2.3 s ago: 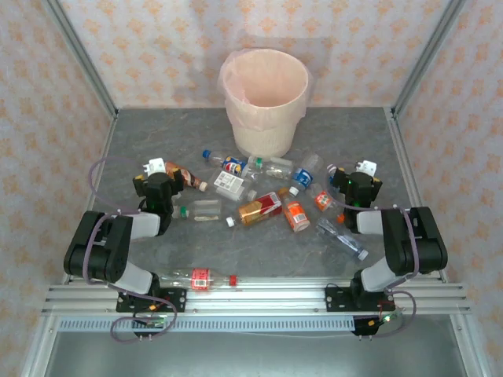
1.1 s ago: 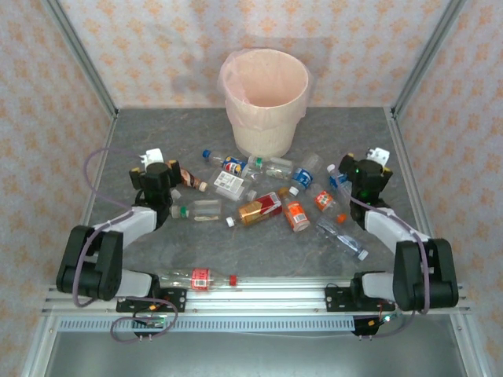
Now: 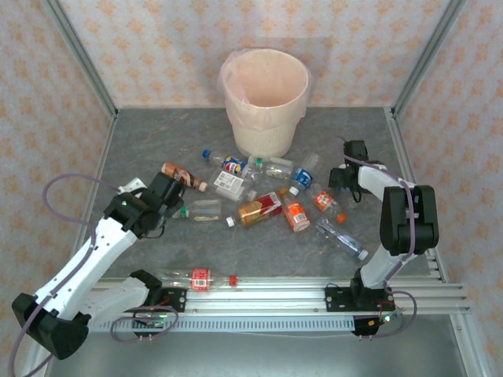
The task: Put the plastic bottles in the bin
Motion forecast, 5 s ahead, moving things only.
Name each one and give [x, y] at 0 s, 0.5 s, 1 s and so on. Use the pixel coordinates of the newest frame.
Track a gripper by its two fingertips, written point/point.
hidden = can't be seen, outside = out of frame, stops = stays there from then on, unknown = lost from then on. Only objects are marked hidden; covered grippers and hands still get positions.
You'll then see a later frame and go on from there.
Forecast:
water bottle with blue label: [343, 185] hidden hidden [316, 77] [281, 63] hidden hidden hidden hidden hidden hidden
clear bottle with red label and red cap: [197, 279] [197, 279] [197, 279] [197, 279] [197, 279] [199, 279] [201, 281] [214, 263] [212, 218] [217, 165] [224, 113]
left gripper: [163, 210]/[181, 201] [177, 241]/[196, 229] [178, 260]/[197, 247] [176, 272]/[193, 256] [179, 282]/[196, 261] [179, 288]/[196, 263] [181, 293]/[196, 268] [193, 265]/[211, 248] [196, 218]/[215, 203] [202, 166]/[224, 153] [209, 112]/[236, 104]
right gripper: [332, 185]/[357, 181] [342, 168]/[365, 165] [337, 118]/[359, 120] [309, 69]/[330, 73] [276, 53]/[297, 55] [282, 72]/[311, 69] [289, 87]/[319, 82] [293, 95]/[322, 90] [302, 106]/[332, 105] [311, 113]/[342, 114] [320, 118]/[353, 122]

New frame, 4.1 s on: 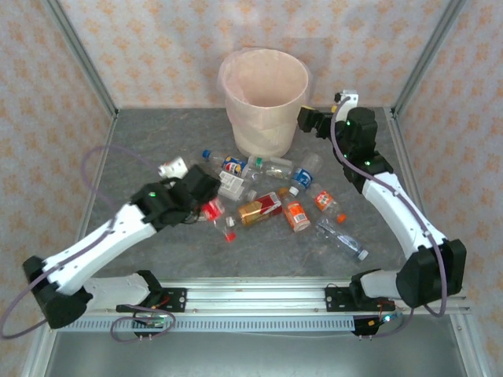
clear bottle with red label and red cap: [211, 207] [218, 155] [226, 103] [233, 50] [241, 72] [248, 93] stops
small clear bottle with orange cap: [325, 202] [325, 202] [325, 202] [325, 202] [325, 202] [325, 202] [325, 202] [325, 202] [326, 200] [328, 198] [332, 170]
left gripper: [196, 208]/[215, 192] [204, 155]/[227, 143] [211, 102]/[238, 94] [218, 49]/[249, 45] [206, 60]/[237, 54] [194, 71]/[225, 64] [182, 126]/[213, 116] [167, 147]/[196, 136] [156, 159]/[183, 146] [145, 172]/[169, 157] [146, 173]/[170, 159]
right gripper: [304, 108]/[334, 108] [313, 114]/[345, 116] [321, 119]/[355, 123] [330, 124]/[365, 130] [328, 134]/[362, 141] [326, 144]/[358, 151] [325, 178]/[351, 185] [309, 197]/[336, 194] [313, 197]/[337, 193] [317, 197]/[338, 191] [323, 166]/[343, 163]

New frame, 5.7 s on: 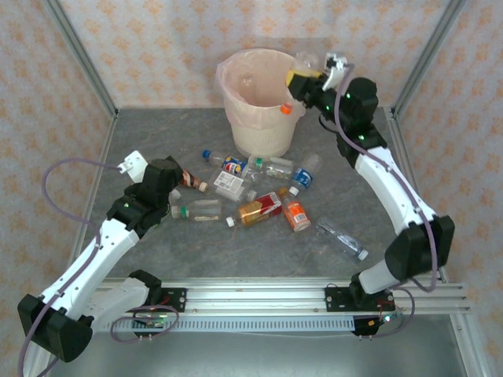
bottle with green label: [159, 210] [159, 210] [159, 210] [159, 210] [159, 210] [159, 210] [159, 210] [159, 210] [154, 212] [150, 202] [146, 192]
left gripper: [150, 174]/[175, 159] [153, 181]/[177, 166] [156, 187]/[179, 173] [156, 189]/[180, 174] [155, 196]/[177, 181] [156, 207]/[172, 189] [159, 219]/[167, 194] [156, 232]/[159, 200] [150, 233]/[150, 203] [146, 221]/[147, 193] [141, 208]/[143, 183]
right gripper: [290, 74]/[316, 75] [284, 68]/[310, 68] [277, 61]/[305, 60] [275, 56]/[306, 55] [288, 75]/[321, 77] [311, 105]/[344, 107] [335, 130]/[368, 130] [326, 137]/[358, 137] [325, 138]/[356, 138] [323, 145]/[354, 146] [322, 152]/[352, 155]

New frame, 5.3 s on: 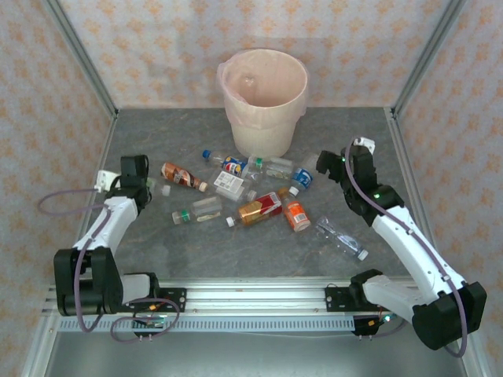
bottle with green label: [143, 186] [183, 141] [223, 96] [250, 73] hidden hidden hidden hidden hidden hidden hidden
slim clear bottle with white cap: [341, 239] [341, 239] [341, 239] [341, 239] [341, 239] [341, 239] [345, 229] [352, 212] [358, 196] [322, 132] [285, 69]
left gripper: [138, 201]/[141, 177] [176, 147]/[185, 131] [215, 94]/[228, 84] [238, 65]/[259, 60] [241, 73]/[269, 68] [228, 92]/[259, 87] [206, 115]/[236, 108] [183, 136]/[212, 127] [161, 157]/[187, 145] [159, 173]/[184, 162] [158, 189]/[181, 178]
right gripper: [321, 156]/[351, 159] [325, 167]/[353, 172] [329, 178]/[355, 185] [334, 188]/[357, 196] [339, 223]/[352, 205] [338, 249]/[350, 220] [340, 242]/[353, 218] [346, 226]/[355, 203] [351, 210]/[358, 187] [313, 138]/[326, 128] [276, 66]/[294, 69]

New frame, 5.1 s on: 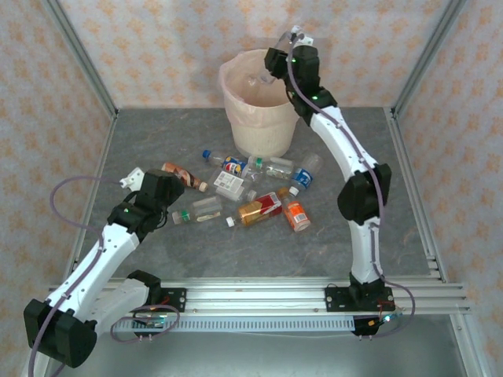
slim clear bottle with white cap: [278, 57] [262, 88] hidden hidden hidden hidden hidden hidden hidden hidden hidden
square clear bottle with green neck band: [200, 210] [200, 210] [200, 210] [200, 210] [200, 211] [199, 211] [196, 194] [193, 164] [202, 125] [233, 69] hidden
left gripper: [157, 192]/[181, 181] [160, 200]/[182, 188] [166, 209]/[185, 192] [174, 224]/[185, 199] [180, 238]/[185, 206] [183, 231]/[186, 203] [179, 205]/[183, 181] [169, 165]/[177, 146] [176, 117]/[188, 102] [209, 57]/[224, 44] [203, 63]/[245, 43]
right gripper: [268, 52]/[288, 57] [256, 48]/[286, 50] [251, 46]/[285, 46] [266, 84]/[298, 81] [293, 124]/[324, 122] [300, 124]/[334, 122] [303, 129]/[337, 129] [305, 139]/[338, 140] [302, 161]/[332, 160] [294, 200]/[318, 194] [293, 214]/[314, 203]

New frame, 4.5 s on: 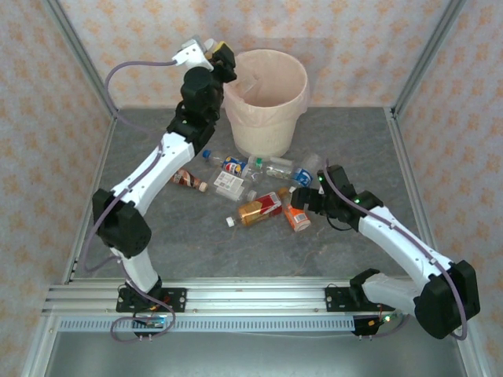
square clear bottle with green neck band: [233, 69] hidden [253, 102] stops
bottle with wide orange label: [294, 210] [294, 210] [295, 210] [296, 209] [295, 201] [294, 181] [292, 161] hidden hidden hidden hidden
left gripper: [209, 57]/[224, 44] [203, 63]/[245, 43] [196, 68]/[230, 54] [173, 123]/[203, 109] [154, 153]/[181, 139] [156, 159]/[182, 145] [159, 166]/[183, 151] [158, 171]/[182, 156] [156, 175]/[180, 160] [154, 179]/[177, 164] [155, 182]/[177, 167]
right gripper: [294, 200]/[318, 194] [293, 214]/[314, 203] [294, 220]/[310, 204] [290, 213]/[306, 200] [287, 205]/[304, 194] [284, 188]/[303, 179] [281, 170]/[302, 165] [273, 146]/[295, 142] [261, 118]/[284, 114] [248, 89]/[273, 85] [251, 81]/[278, 77]

